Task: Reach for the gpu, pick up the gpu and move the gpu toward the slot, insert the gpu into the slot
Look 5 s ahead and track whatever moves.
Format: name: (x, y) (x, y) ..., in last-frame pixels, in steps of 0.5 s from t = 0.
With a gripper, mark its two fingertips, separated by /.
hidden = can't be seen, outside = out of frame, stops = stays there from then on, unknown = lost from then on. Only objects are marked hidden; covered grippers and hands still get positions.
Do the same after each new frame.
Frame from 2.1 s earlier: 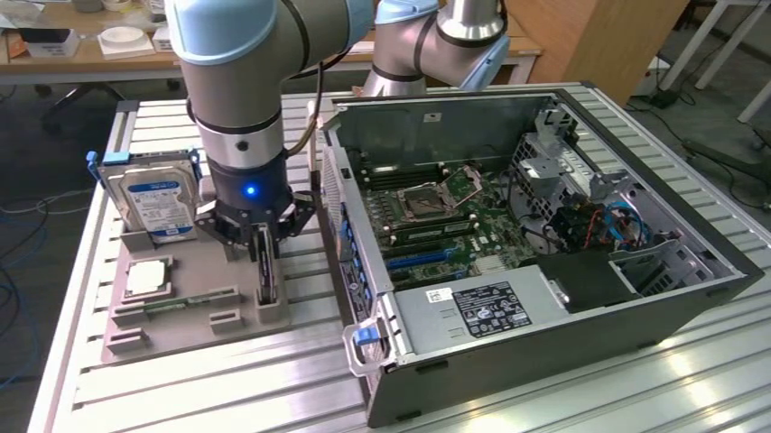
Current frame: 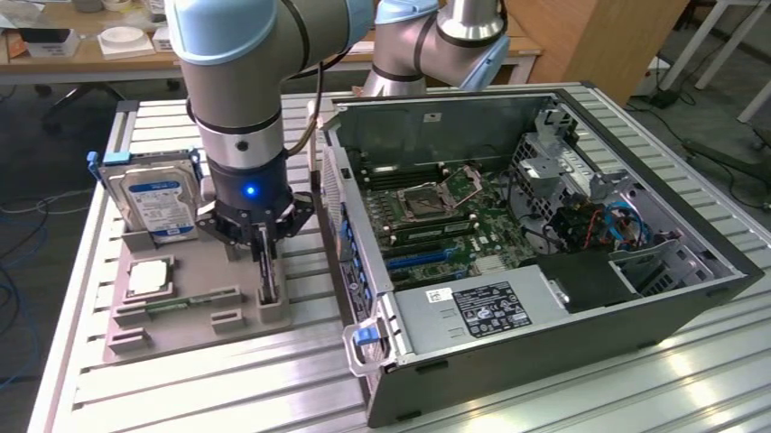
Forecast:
black graphics card: (266, 260) (266, 260) (266, 260) (266, 258) (265, 254) (263, 246) (261, 238) (259, 230) (257, 223) (256, 216) (254, 208)
gripper: (273, 253)/(260, 255) (273, 253)/(260, 255) (273, 253)/(260, 255) (273, 253)/(260, 255) (272, 249)/(259, 251) (270, 242)/(257, 244) (269, 236)/(255, 237) (267, 228)/(253, 230) (266, 222)/(252, 224) (265, 216)/(251, 218) (264, 210)/(249, 211)

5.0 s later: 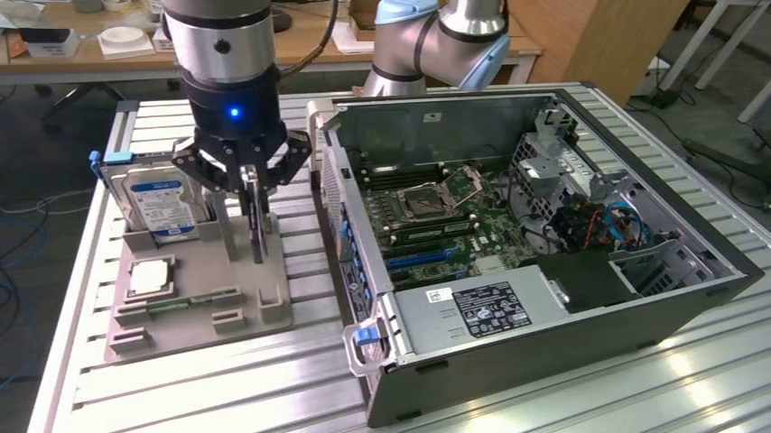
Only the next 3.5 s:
black graphics card: (254, 208) (253, 201) (252, 194) (251, 186) (250, 179) (249, 171) (247, 164) (246, 158)
gripper: (264, 210)/(249, 211) (262, 203)/(248, 204) (261, 197)/(246, 198) (260, 190)/(245, 192) (259, 184)/(243, 186) (258, 178)/(242, 179) (257, 171)/(240, 172) (256, 165)/(239, 166)

